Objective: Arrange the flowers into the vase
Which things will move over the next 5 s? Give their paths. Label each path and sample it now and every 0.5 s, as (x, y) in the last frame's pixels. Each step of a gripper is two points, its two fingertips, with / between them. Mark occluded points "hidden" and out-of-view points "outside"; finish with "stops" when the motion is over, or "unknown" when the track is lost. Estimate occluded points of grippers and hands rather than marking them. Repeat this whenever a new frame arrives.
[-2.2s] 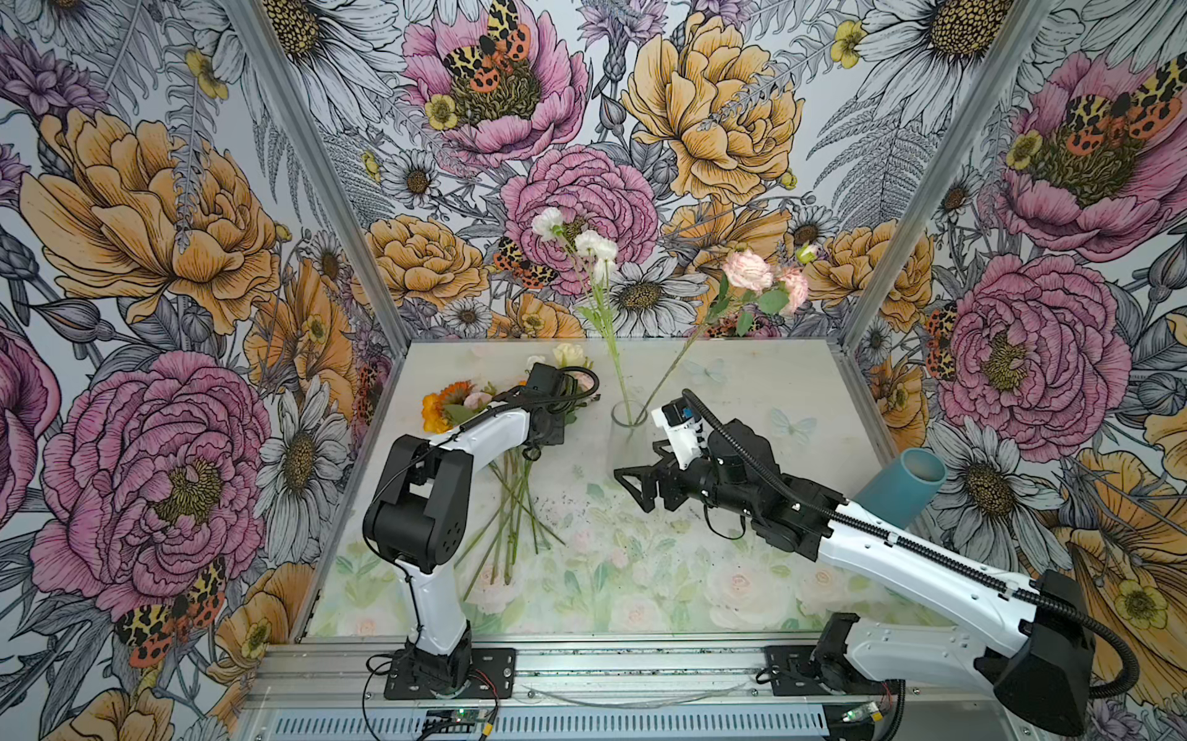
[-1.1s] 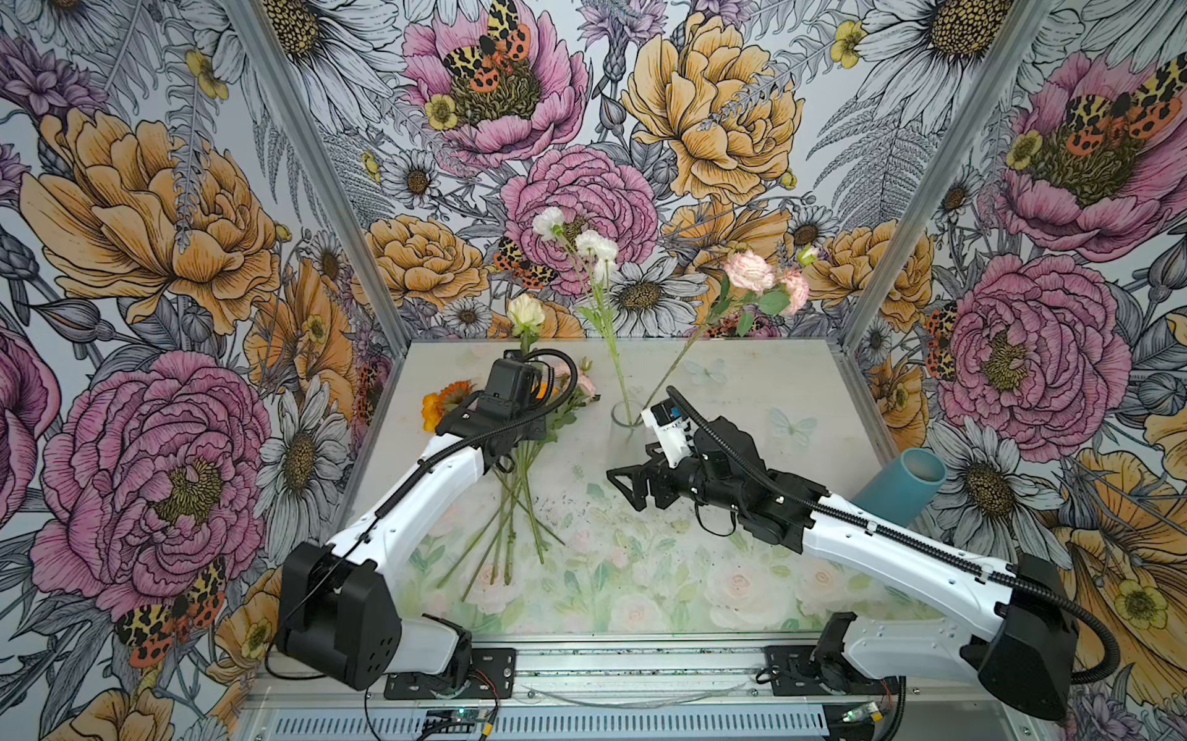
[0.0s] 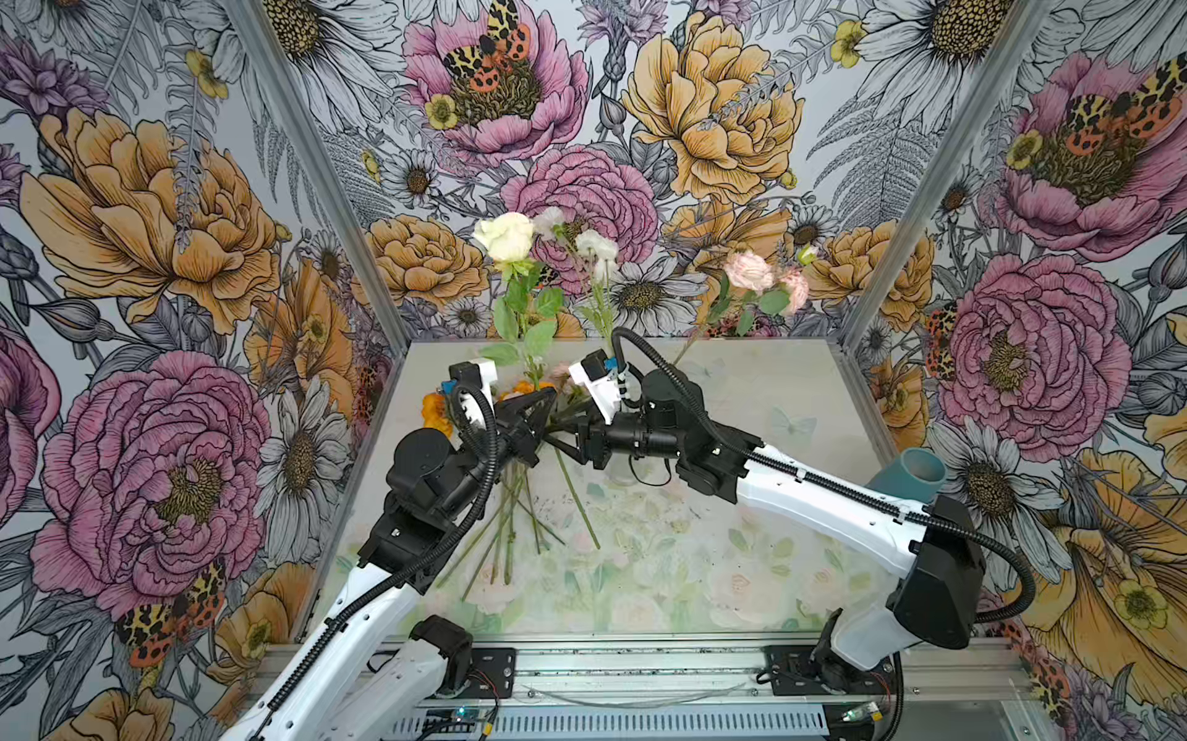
pale yellow rose: (525, 333) (529, 332) (553, 303) (580, 271) (582, 291) (584, 311) (579, 336) (571, 363) (571, 348) (576, 341) (577, 341)
left gripper: (551, 389)/(556, 393) (545, 390)/(560, 400) (535, 394)/(570, 416) (535, 405)/(577, 429) (536, 423)/(577, 446) (538, 441)/(577, 463) (539, 442)/(579, 463) (540, 444)/(581, 463) (538, 436)/(579, 451) (501, 460)/(533, 466) (488, 470)/(518, 469)
right gripper: (542, 435)/(564, 413) (547, 430)/(557, 420) (569, 398)/(576, 392) (589, 361)/(597, 356) (597, 371)/(604, 366) (605, 380)/(612, 376) (603, 397)/(610, 394) (600, 412)/(608, 408) (602, 413)/(631, 396) (603, 425)/(645, 405) (582, 493)/(624, 470)

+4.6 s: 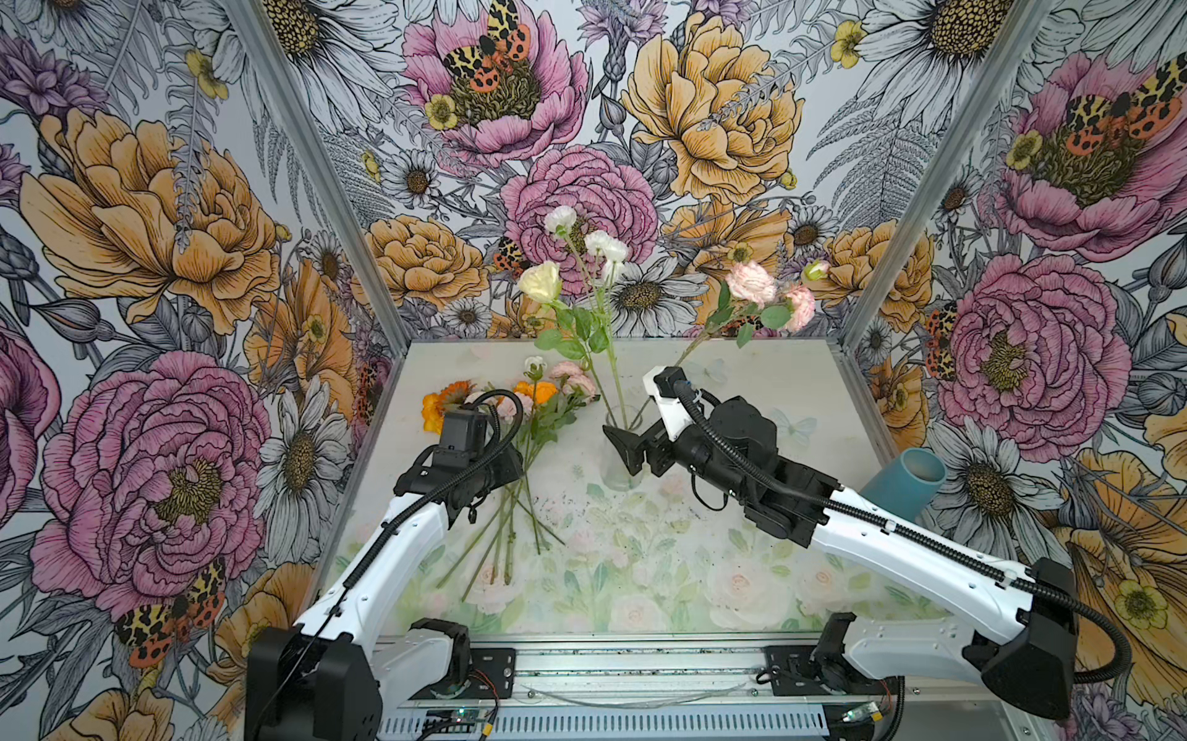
pink double-bloom flower: (488, 430) (488, 430) (488, 430) (488, 430) (486, 418) (475, 389) (460, 354) (521, 319) (582, 283) (588, 313) (593, 341)
left gripper: (492, 467)/(521, 471) (488, 471)/(517, 469) (490, 465)/(517, 462) (496, 461)/(511, 459) (497, 449)/(504, 449) (498, 426)/(505, 427) (503, 398)/(508, 400) (555, 358)/(561, 360) (608, 319)/(614, 320) (610, 350)/(616, 352) (615, 373)/(620, 375)
right gripper: (603, 428)/(647, 408) (577, 509)/(618, 485) (575, 511)/(616, 487) (575, 511)/(616, 487) (576, 509)/(617, 485) (591, 488)/(632, 463) (614, 456)/(655, 430) (632, 456)/(672, 433) (649, 456)/(690, 435) stops

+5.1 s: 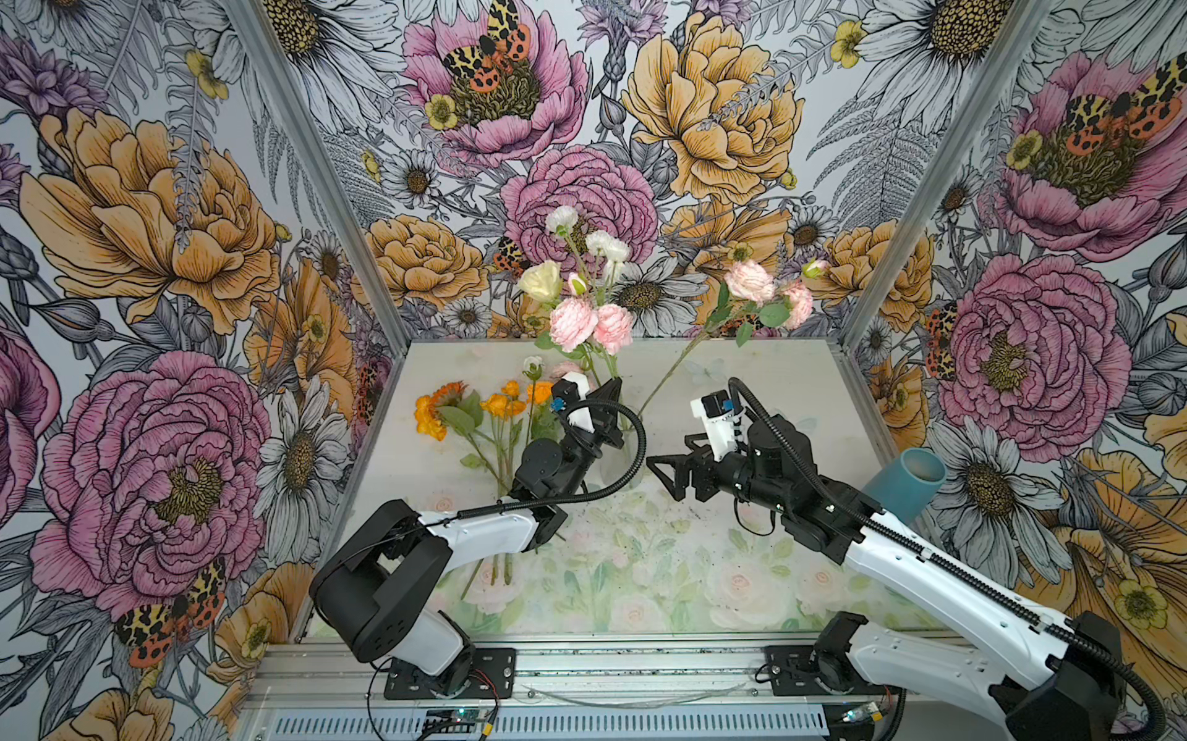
pink double-bloom flower: (593, 346) (605, 380) (586, 384) stops
white rose: (530, 435) (530, 435) (530, 435) (530, 435) (530, 435) (530, 435) (527, 437) (510, 424) (495, 375) (486, 308) (549, 264)
left gripper: (616, 378)/(621, 380) (614, 398)/(631, 402) (592, 406)/(631, 416) (508, 425)/(542, 428) (501, 443)/(528, 440) (510, 446)/(532, 443) (519, 445)/(531, 443) (513, 439)/(520, 437) (512, 407)/(519, 407) (521, 360)/(529, 362) (571, 329)/(577, 332)
right gripper: (647, 459)/(686, 439) (644, 461)/(683, 441) (641, 460)/(679, 438) (625, 465)/(664, 439) (615, 476)/(653, 446) (602, 487)/(641, 459) (602, 487)/(639, 458) (603, 485)/(640, 456) (617, 479)/(654, 451) (640, 468)/(678, 444) (652, 465)/(692, 443)

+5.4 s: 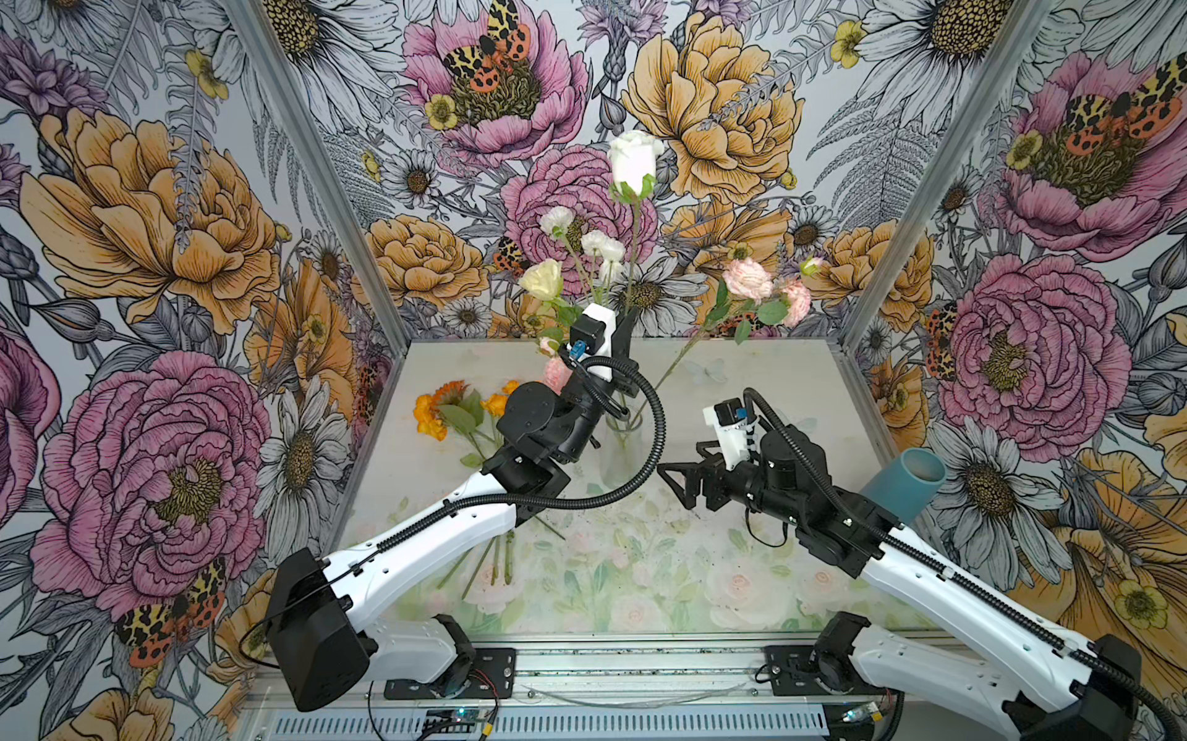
pale yellow rose: (577, 341) (577, 341) (577, 341) (577, 341) (577, 341) (577, 341) (577, 341) (577, 341) (582, 337) (579, 335) (598, 312)
pink double-bloom flower: (582, 385) (582, 385) (578, 385) (579, 383) (581, 382) (581, 382) (581, 382) (581, 382) (579, 380) (575, 378) (596, 352)
white rose: (631, 243) (632, 251) (636, 283) (648, 338) (646, 346) (653, 344) (660, 344) (658, 343) (657, 339) (646, 332) (648, 307)
white multi-bloom flower: (599, 296) (599, 296) (599, 296) (599, 296) (600, 296) (601, 296) (601, 296) (601, 296) (608, 292) (601, 291) (612, 271)
peach-pink leafy flower spray: (738, 319) (738, 319) (738, 319) (738, 319) (738, 319) (738, 319) (738, 319) (738, 319) (731, 310) (715, 293) (708, 258)
clear glass vase: (623, 448) (623, 448) (623, 448) (623, 448) (623, 448) (623, 448) (623, 448) (623, 448) (627, 446) (631, 439) (649, 413)
left gripper: (627, 315)/(632, 317) (628, 312)/(634, 314) (634, 335)/(639, 337) (643, 371)/(648, 374) (626, 397)/(658, 404) (602, 439)/(641, 448) (581, 474)/(618, 483) (570, 479)/(607, 488) (569, 480)/(605, 489) (569, 480)/(605, 489) (578, 475)/(611, 484)
right gripper: (657, 467)/(697, 446) (657, 467)/(697, 446) (657, 467)/(696, 446) (651, 472)/(690, 450) (645, 462)/(681, 444) (628, 455)/(663, 439) (610, 446)/(646, 432) (602, 429)/(641, 415) (604, 423)/(643, 410) (606, 420)/(646, 407) (625, 393)/(665, 383)

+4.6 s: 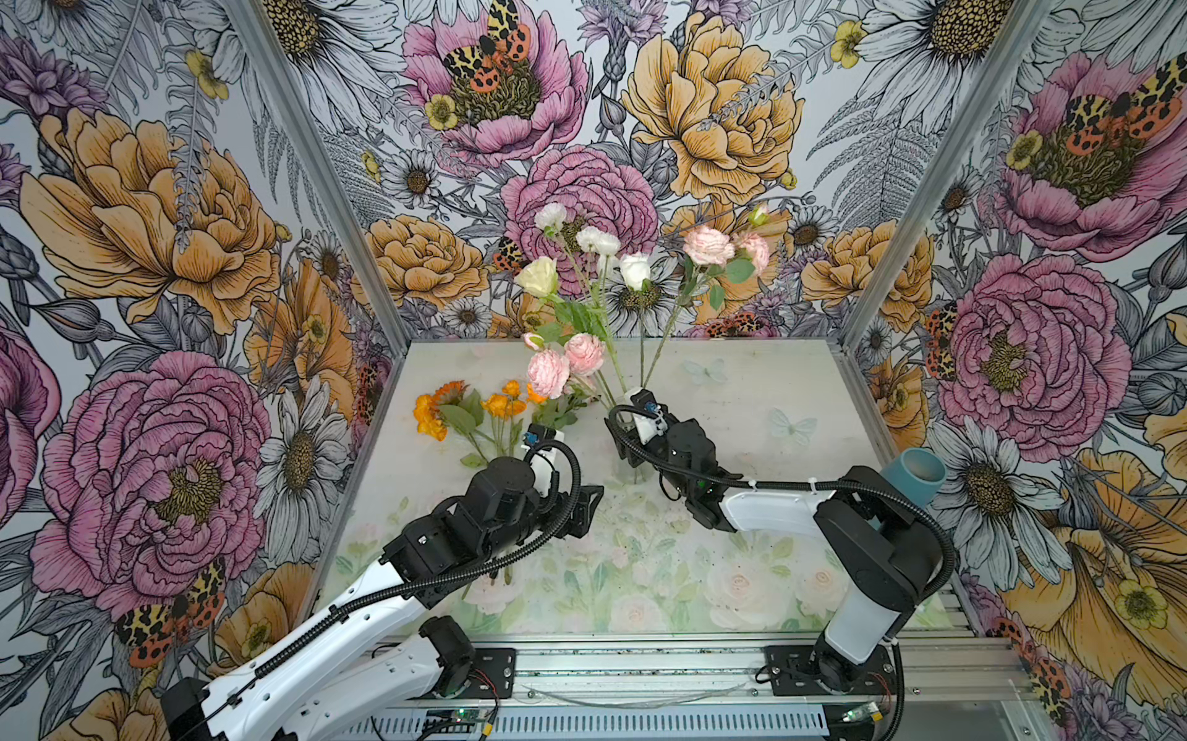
pale yellow rose: (577, 335) (606, 303) (634, 278) (657, 265) (669, 259) stops
pink double-bloom flower: (573, 378) (604, 342) (632, 313) (651, 299) (665, 295) stops
white rose: (642, 330) (650, 298) (669, 276) (700, 270) (728, 273) (746, 280) stops
white multi-bloom flower: (597, 291) (617, 263) (639, 241) (658, 232) (667, 231) stops
peach-pink leafy flower spray: (710, 287) (707, 248) (726, 229) (769, 238) (787, 244) stops
clear glass vase: (632, 437) (654, 405) (674, 381) (687, 373) stops
left gripper: (569, 480)/(605, 489) (581, 473)/(614, 482) (601, 469)/(633, 479) (623, 469)/(654, 482) (626, 468)/(657, 481) (627, 467)/(658, 480) (627, 467)/(658, 480) (625, 466)/(657, 479) (618, 463)/(651, 476) (608, 458)/(642, 471) (668, 473)/(697, 493)
right gripper: (606, 419)/(647, 406) (632, 384)/(672, 374) (654, 359)/(694, 353) (667, 352)/(709, 347) (674, 351)/(717, 345) (677, 351)/(725, 346) (676, 350)/(733, 345) (676, 350)/(740, 345) (682, 359)/(739, 350) (688, 378)/(742, 359) (795, 415)/(853, 411)

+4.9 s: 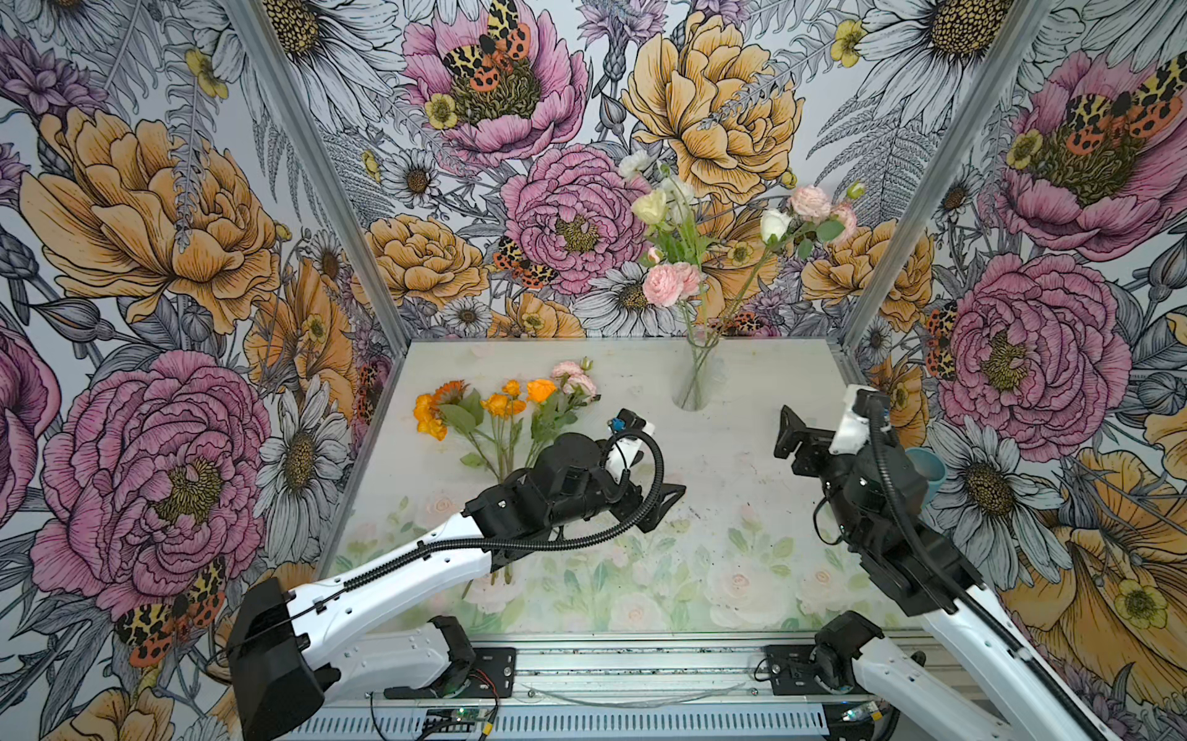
teal vase: (894, 496) (894, 496) (894, 496) (894, 496) (894, 496) (894, 496) (886, 494) (839, 478) (729, 454) (634, 438) (618, 441)
left gripper: (657, 471)/(686, 489) (714, 484)/(742, 511) (728, 486)/(756, 514) (721, 474)/(750, 505) (715, 465)/(745, 499) (712, 460)/(744, 496) (712, 458)/(746, 495) (708, 454)/(741, 487) (621, 453)/(652, 469) (534, 456)/(562, 459) (522, 461)/(550, 463)
right gripper: (784, 408)/(842, 404) (837, 445)/(895, 438) (861, 455)/(924, 449) (877, 456)/(936, 457) (880, 448)/(935, 457) (881, 442)/(931, 456) (878, 444)/(920, 454) (838, 436)/(876, 440) (722, 423)/(753, 415) (618, 416)/(644, 399) (598, 419)/(627, 399)

